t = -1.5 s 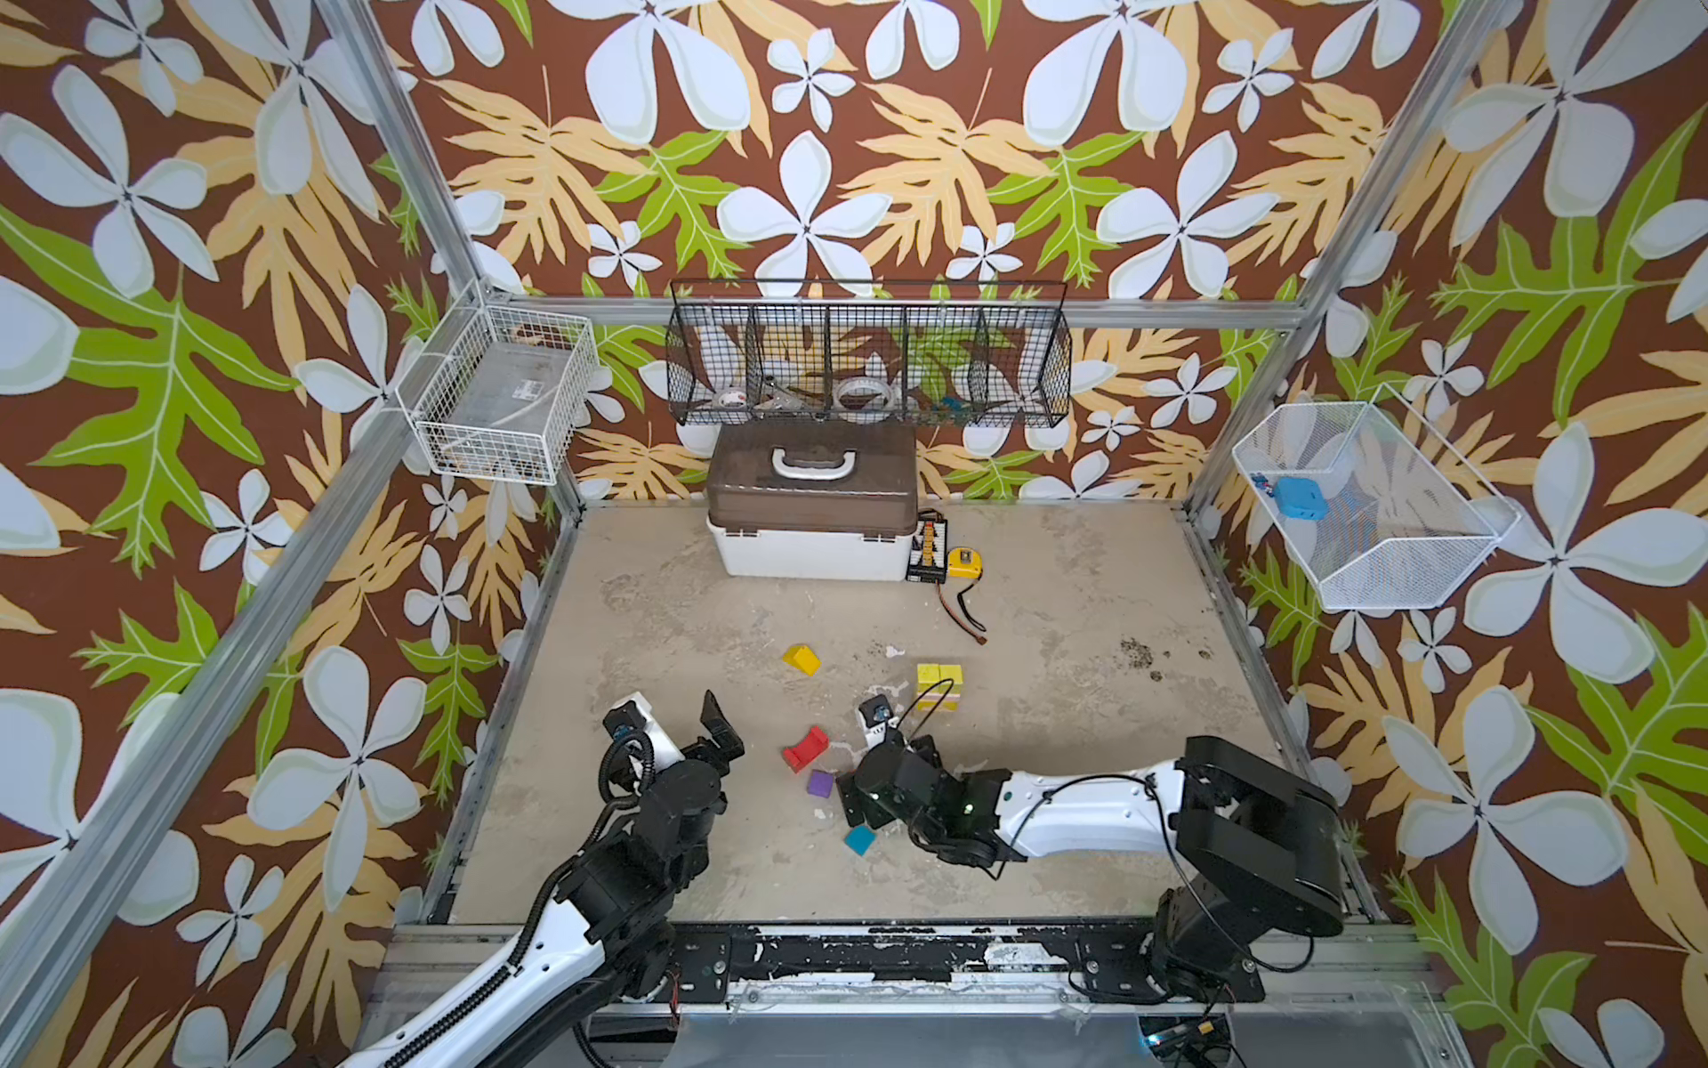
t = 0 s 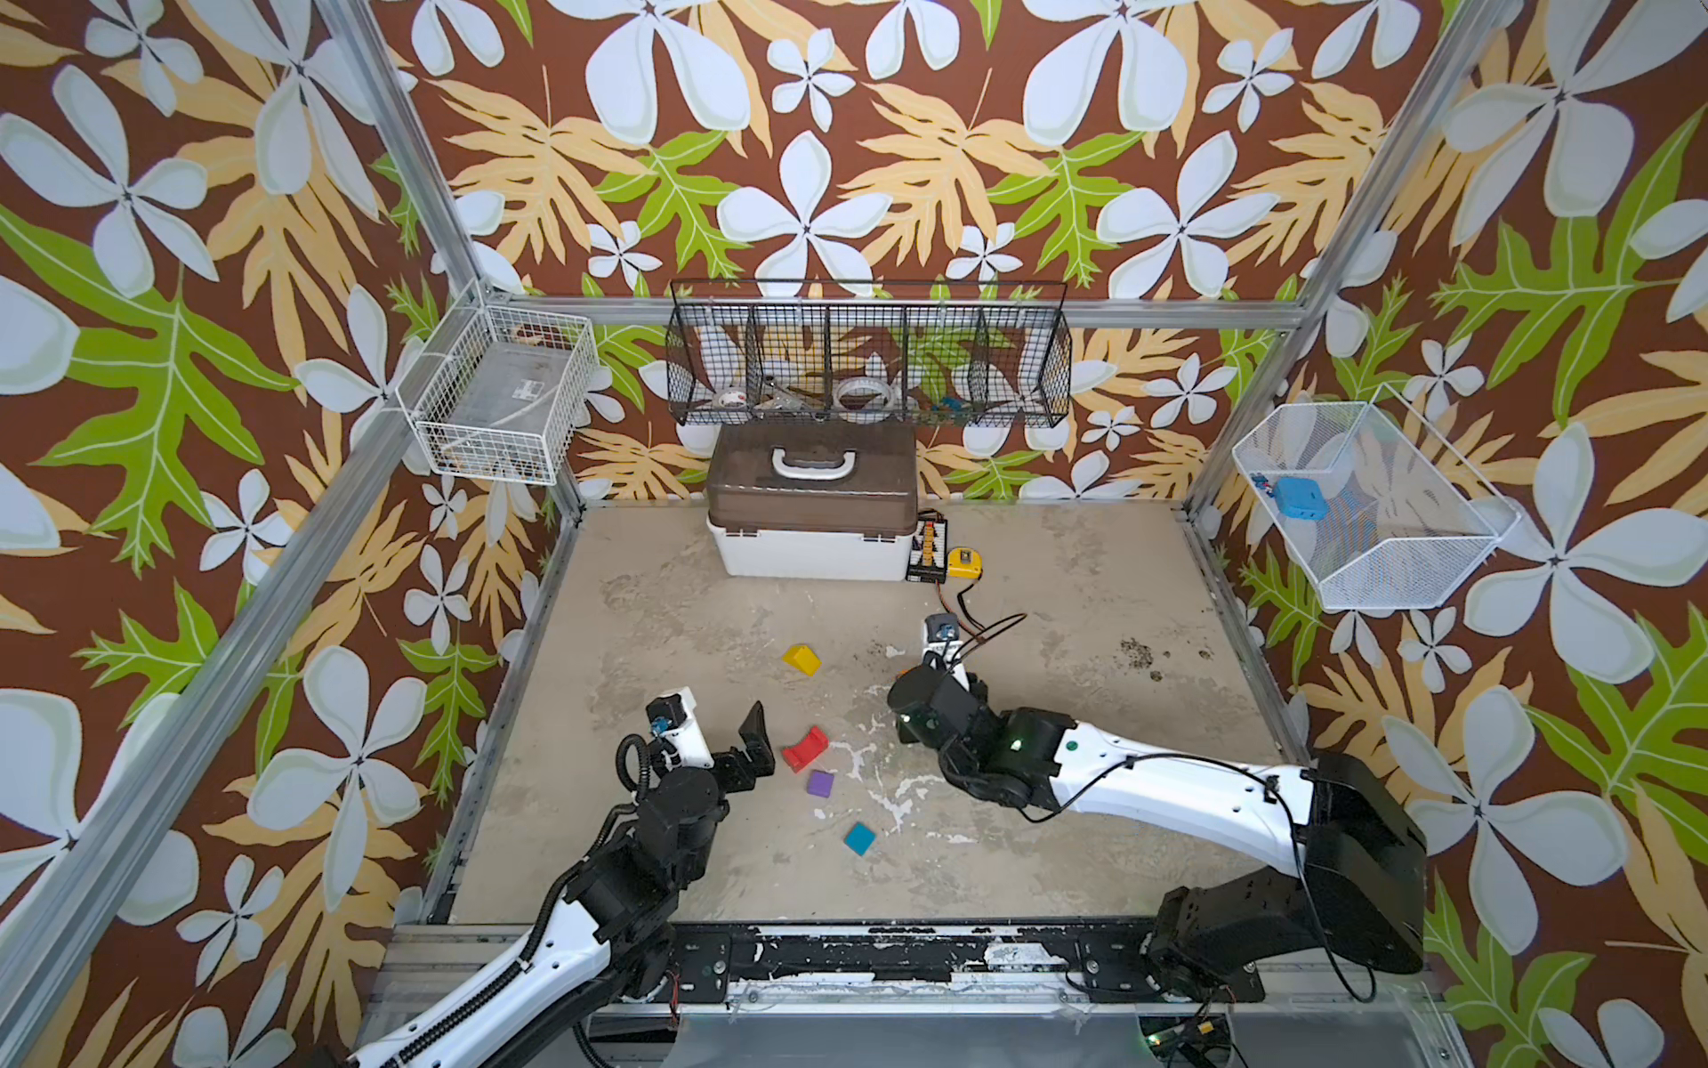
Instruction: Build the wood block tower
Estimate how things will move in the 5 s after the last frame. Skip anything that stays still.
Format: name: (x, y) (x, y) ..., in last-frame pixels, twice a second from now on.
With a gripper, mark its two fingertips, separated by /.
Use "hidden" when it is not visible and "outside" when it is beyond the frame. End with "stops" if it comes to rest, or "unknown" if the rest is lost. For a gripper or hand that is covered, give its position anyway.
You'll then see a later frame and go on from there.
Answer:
robot's left gripper: (692, 718)/(760, 707) (732, 708)/(798, 716) stops
robot's right gripper: (901, 680)/(939, 676) (936, 662)/(974, 662) (924, 663)/(961, 661) stops

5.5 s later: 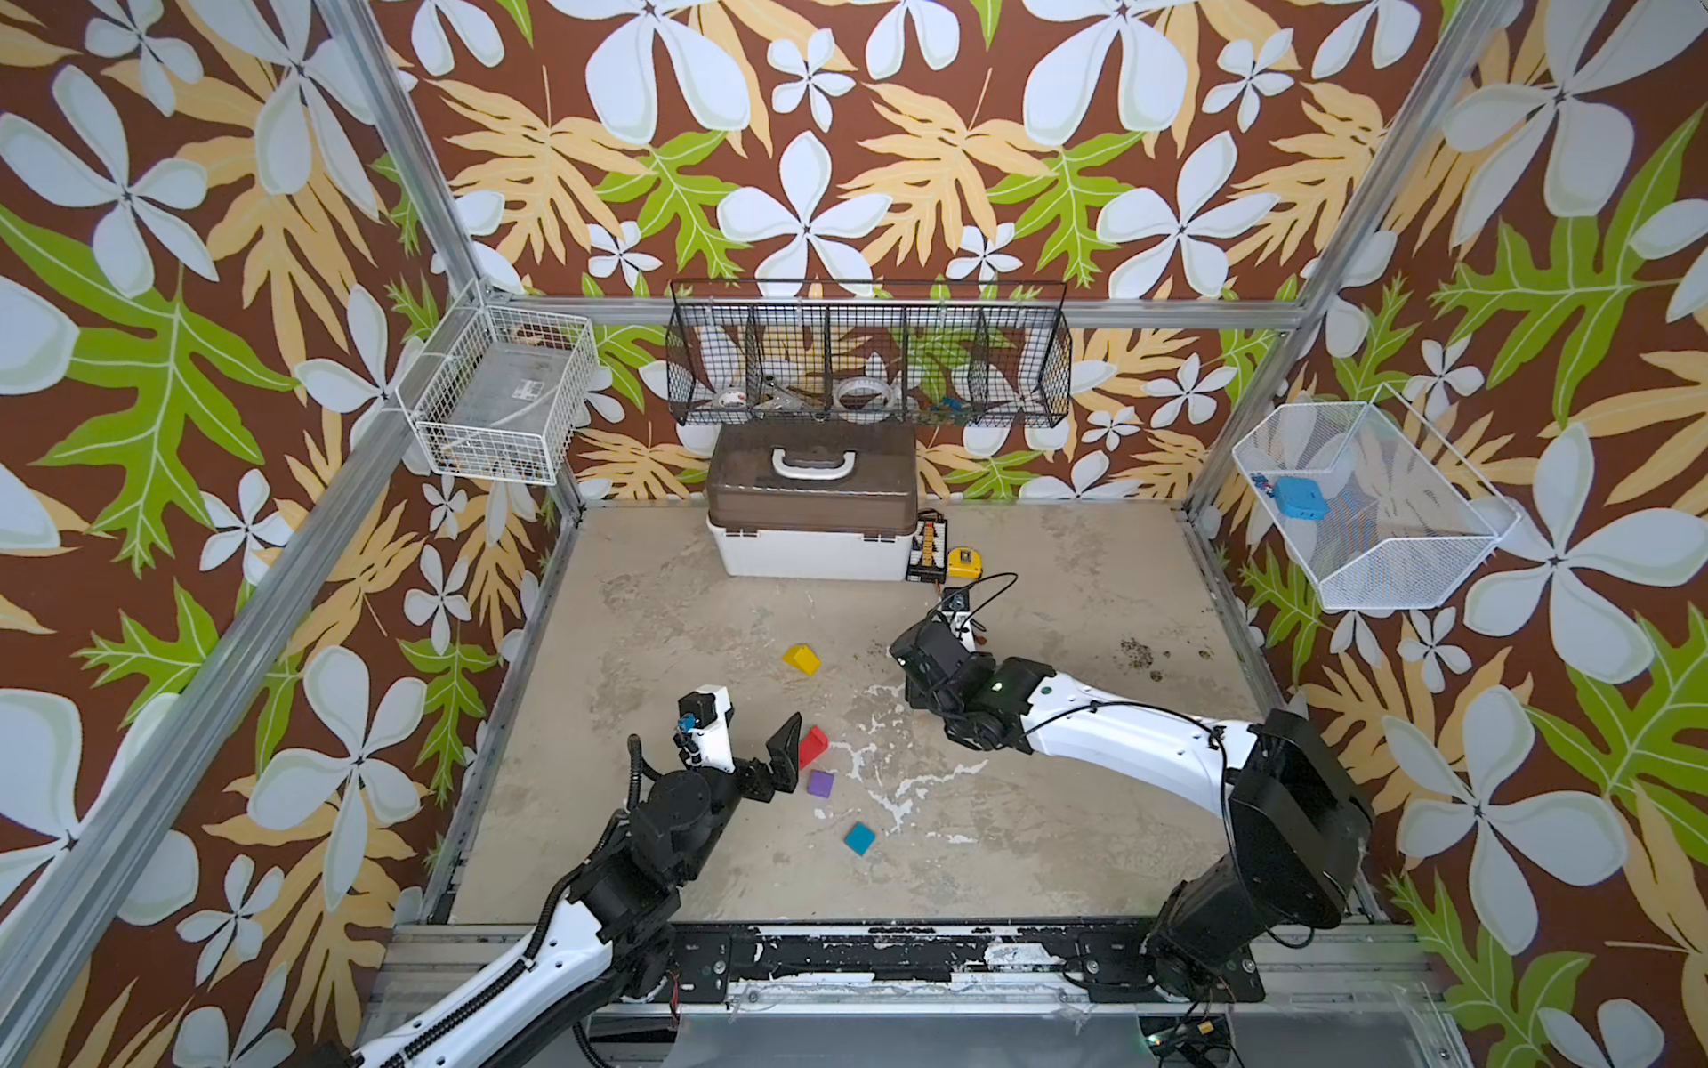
teal square block: (859, 838) (859, 838) (859, 838) (859, 838) hidden hidden (931, 670) (945, 676) (966, 674) (988, 658) (965, 668)
robot's left gripper: (734, 708)/(798, 717) (734, 707)/(799, 717) (732, 706)/(797, 716) (729, 706)/(795, 715) (729, 707)/(795, 714) (728, 706)/(794, 714) (726, 705)/(791, 714) (777, 715)/(835, 742) (842, 714)/(892, 757) (835, 691)/(892, 723) (774, 699)/(841, 721)
robot's right gripper: (918, 662)/(963, 663) (940, 654)/(989, 658) (885, 798)/(935, 773) (847, 867)/(885, 829) (845, 851)/(869, 828) (844, 826)/(858, 812) (913, 674)/(930, 664) (962, 655)/(976, 640) (937, 691)/(943, 670) (973, 666)/(977, 648) (950, 689)/(950, 671)

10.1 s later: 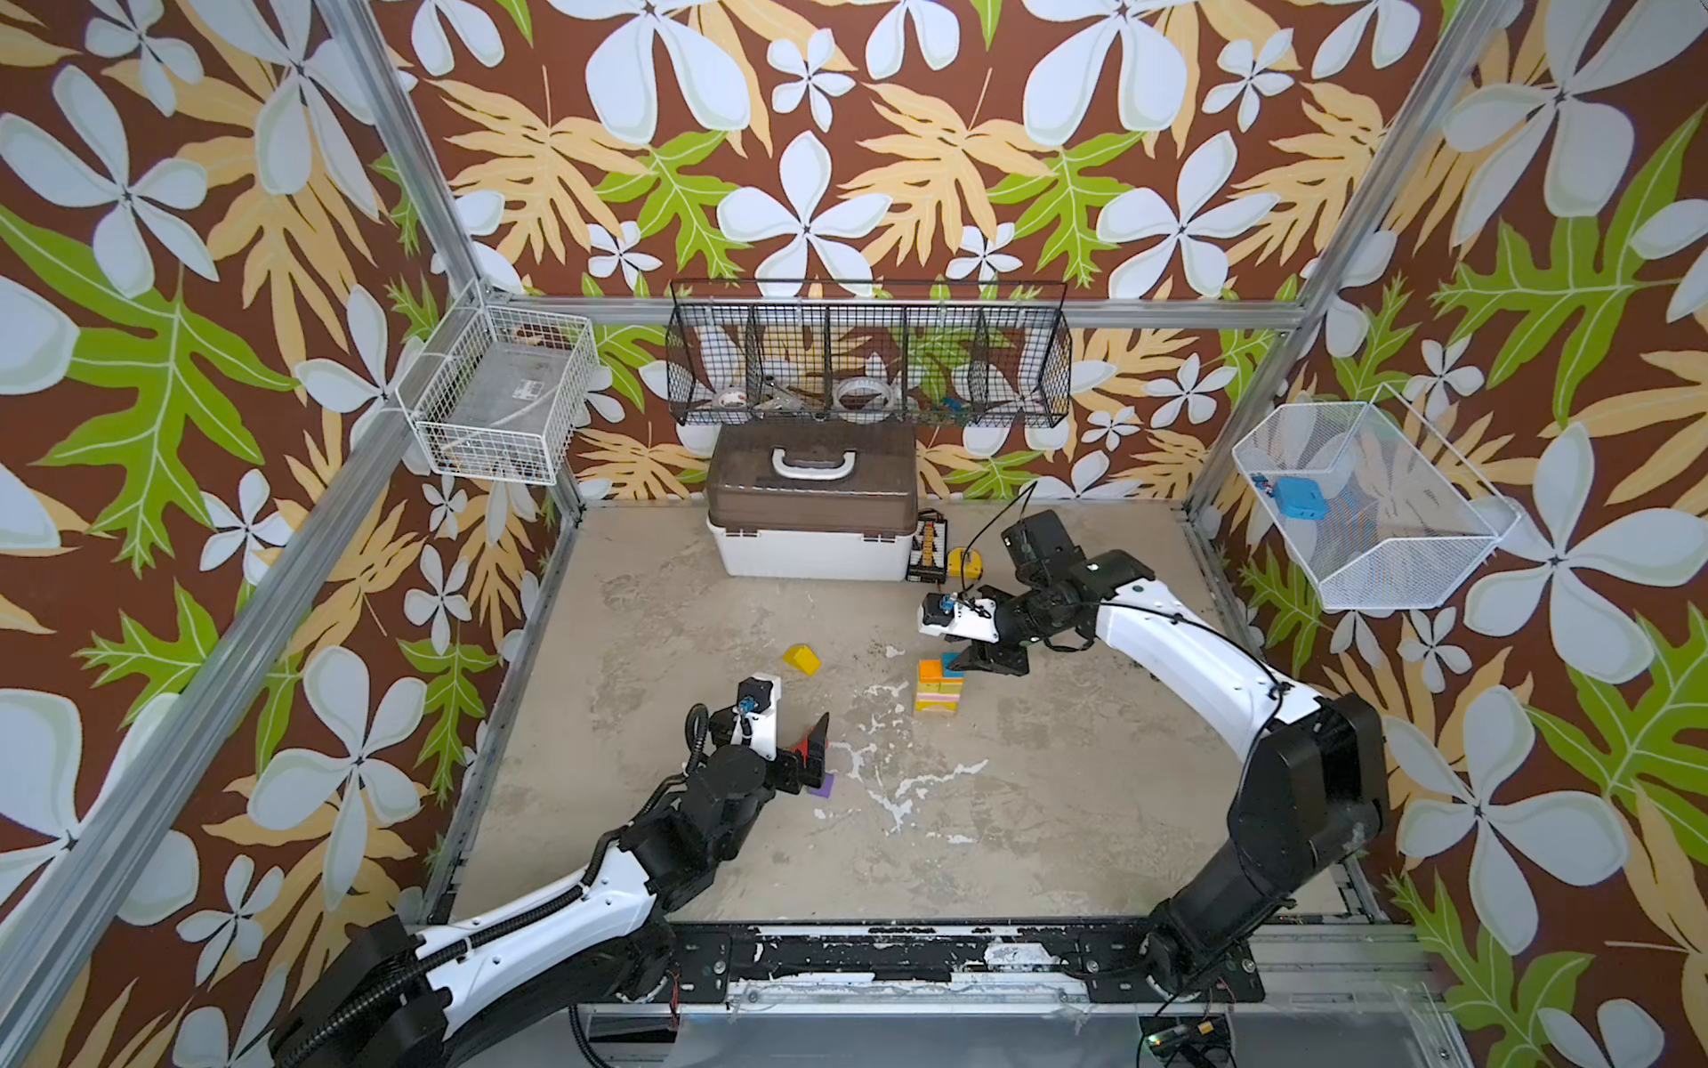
robot's left gripper: (758, 700)/(826, 717) (760, 709)/(826, 719) (762, 753)/(820, 751) (770, 783)/(825, 785) (791, 780)/(840, 787) (804, 776)/(843, 784) (808, 776)/(837, 782) (815, 774)/(834, 779) (846, 698)/(869, 703) (920, 608)/(936, 628) (940, 614)/(944, 639)
robot's right gripper: (949, 669)/(948, 641) (982, 651)/(999, 615) (1067, 629)/(1108, 622) (1113, 675)/(1152, 681) (1121, 677)/(1158, 685) (1121, 676)/(1159, 684) (1120, 676)/(1159, 684) (1121, 676)/(1160, 684) (1131, 673)/(1170, 685) stops

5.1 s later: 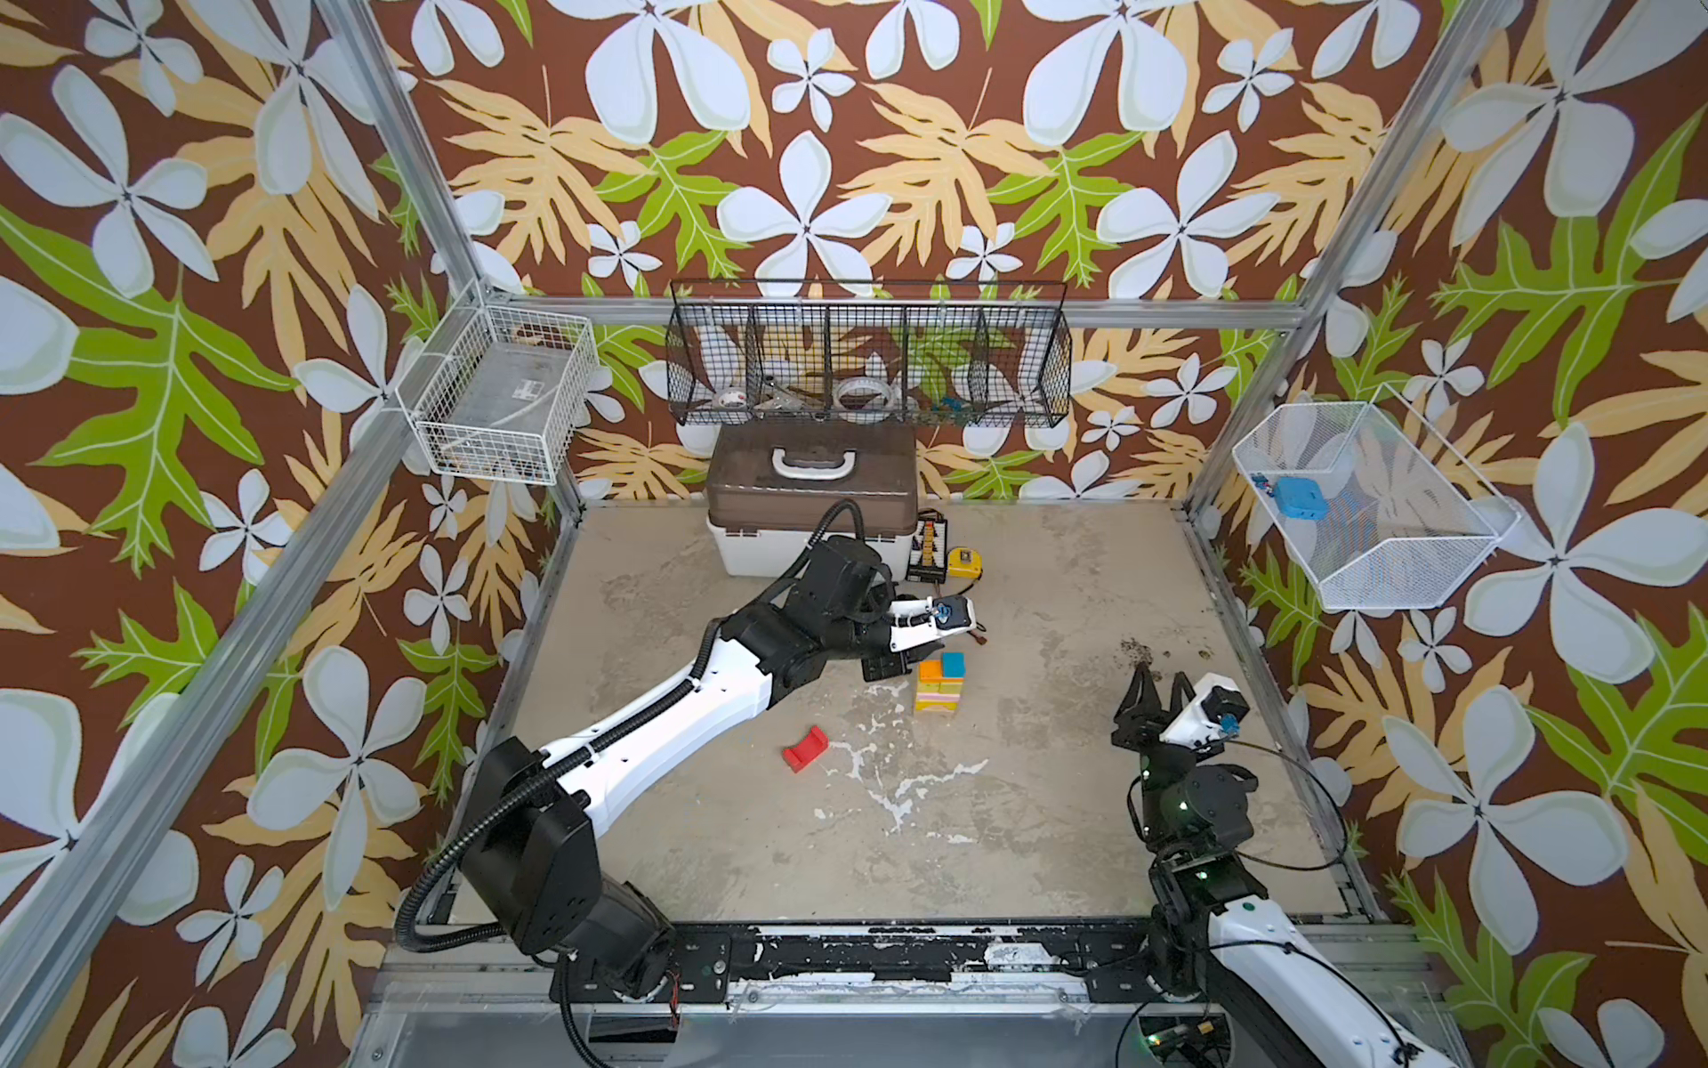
robot's left gripper: (939, 621)/(943, 646) (936, 635)/(938, 658) (935, 649)/(936, 671) (935, 655)/(936, 676) (936, 659)/(937, 681) (937, 660)/(937, 683) (931, 668)/(931, 692) (931, 671)/(931, 694) (934, 667)/(933, 690) (936, 672)/(935, 694) (941, 657)/(941, 679)
robot's right gripper: (1141, 664)/(1176, 675) (1153, 659)/(1189, 670) (1144, 660)/(1183, 672) (1079, 624)/(1101, 627) (1054, 630)/(1073, 631) (1063, 620)/(1122, 616) (1076, 618)/(1139, 621) (1077, 611)/(1139, 615) (1077, 607)/(1139, 611) (1081, 615)/(1144, 618) (1085, 617)/(1150, 621)

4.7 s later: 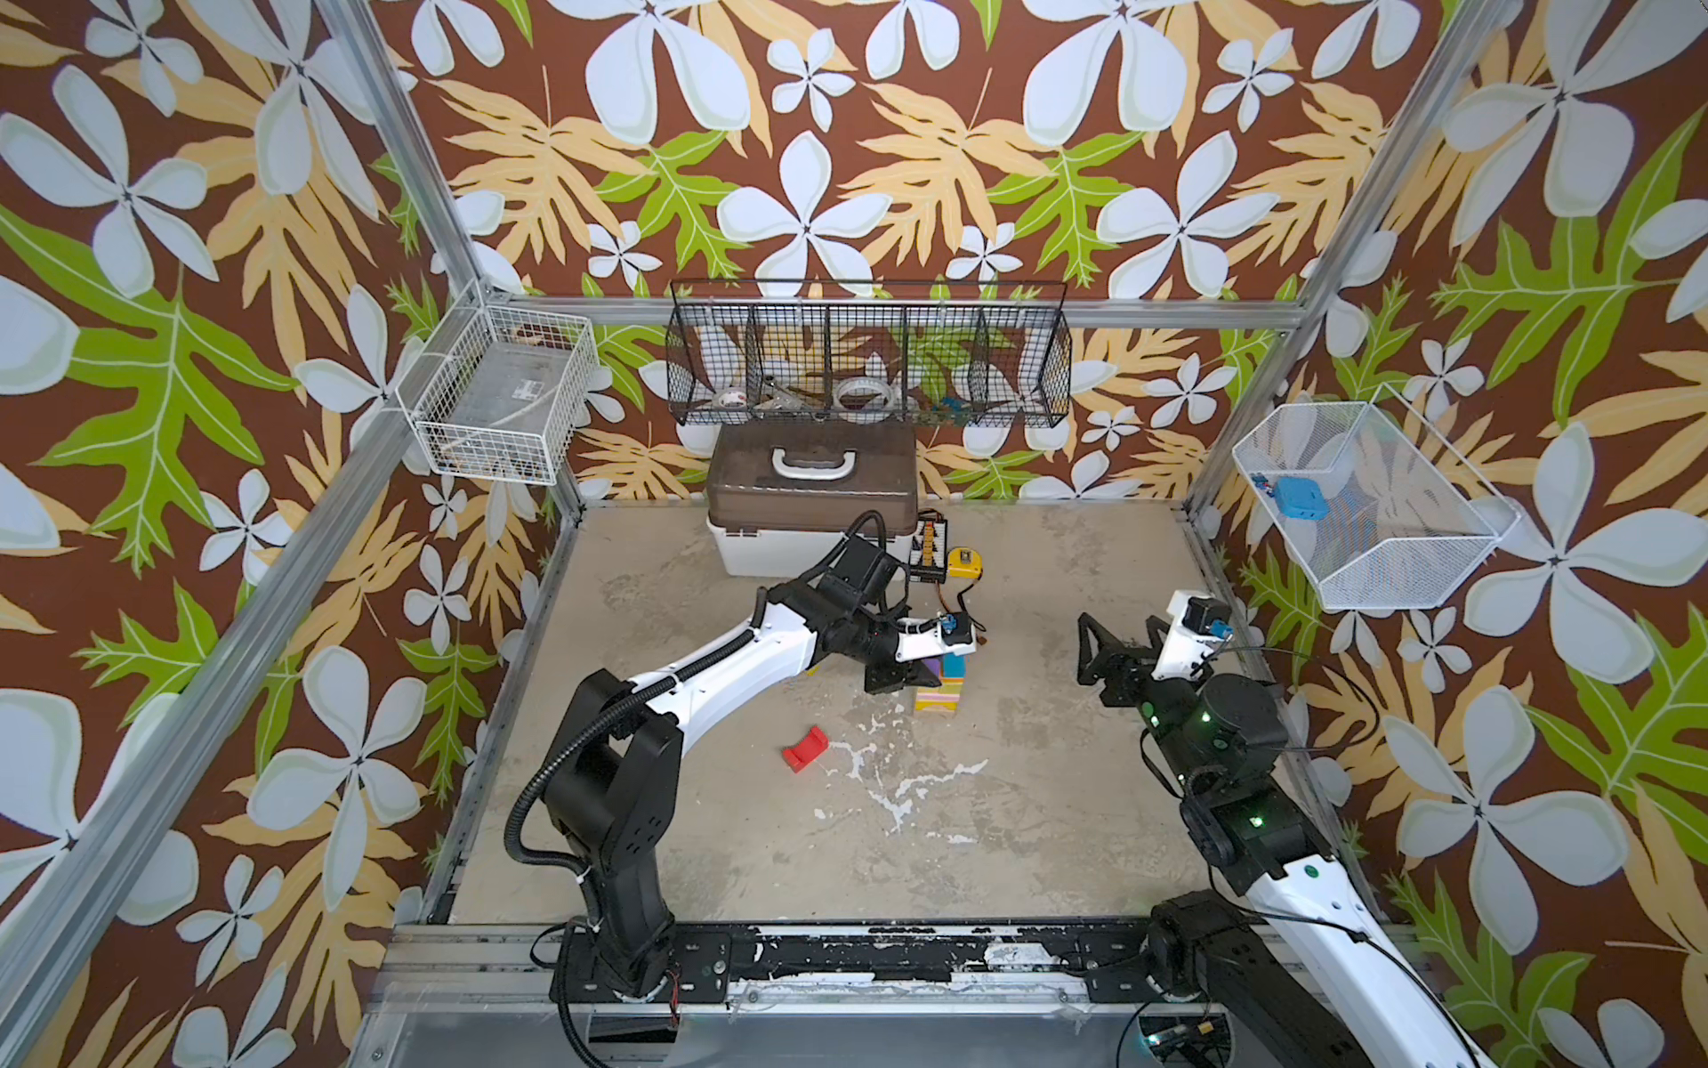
robot's left gripper: (940, 662)/(940, 684) (941, 657)/(941, 678) (948, 653)/(949, 674) (948, 652)/(950, 673) (943, 656)/(945, 677) (945, 650)/(947, 671) (945, 646)/(948, 678) (939, 581)/(955, 658) (763, 599)/(830, 608) (816, 654)/(869, 653) (852, 666)/(900, 668)
robot's right gripper: (1083, 616)/(1146, 619) (1087, 617)/(1151, 621) (1089, 618)/(1154, 621) (1089, 618)/(1154, 621) (1087, 617)/(1152, 619) (1086, 618)/(1151, 620) (1086, 619)/(1151, 621) (1081, 619)/(1145, 623) (1027, 625)/(1069, 629) (984, 646)/(1020, 647) (972, 656)/(1007, 657)

